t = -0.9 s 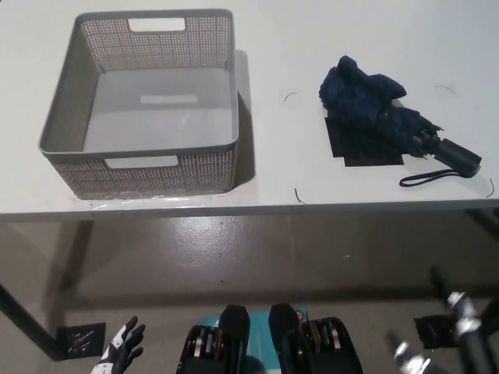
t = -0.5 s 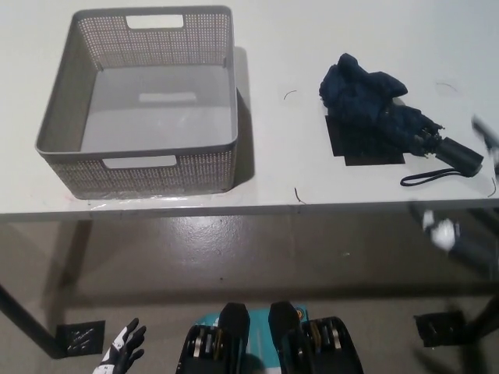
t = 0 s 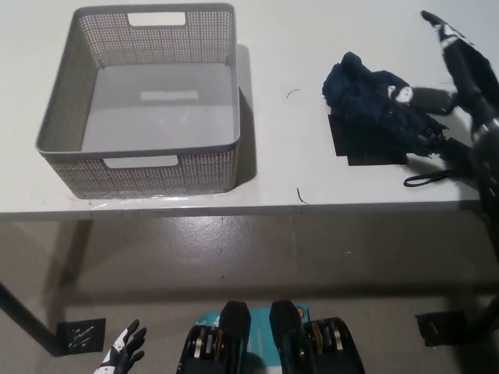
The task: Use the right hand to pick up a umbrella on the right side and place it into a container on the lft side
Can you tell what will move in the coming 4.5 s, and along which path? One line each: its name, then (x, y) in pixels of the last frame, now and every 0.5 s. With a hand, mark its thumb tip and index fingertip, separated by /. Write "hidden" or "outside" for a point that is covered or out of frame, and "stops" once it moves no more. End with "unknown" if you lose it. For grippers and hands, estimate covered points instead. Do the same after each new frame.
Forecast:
navy folded umbrella: (391, 117) (391, 117) (392, 118) (400, 117) (381, 90) (240, 18) (128, 19) (142, 96) (144, 117) (147, 116)
left robot hand: (137, 321)/(145, 330) (141, 325)/(149, 333) (149, 328)/(156, 336) (159, 329)/(166, 337) (161, 331)/(168, 339) (162, 336)/(169, 344) (165, 340)/(172, 348) (181, 334)/(188, 342) (188, 327)/(196, 336) (188, 330)/(196, 337)
right robot hand: (378, 89)/(423, 13) (378, 118)/(402, 62) (382, 138)/(393, 99) (397, 139)/(404, 108) (374, 114)/(385, 82) (231, 40)/(243, 14) (131, 45)/(143, 7) (155, 78)/(179, 19) (205, 70)/(236, 13) (239, 24)/(286, 0)

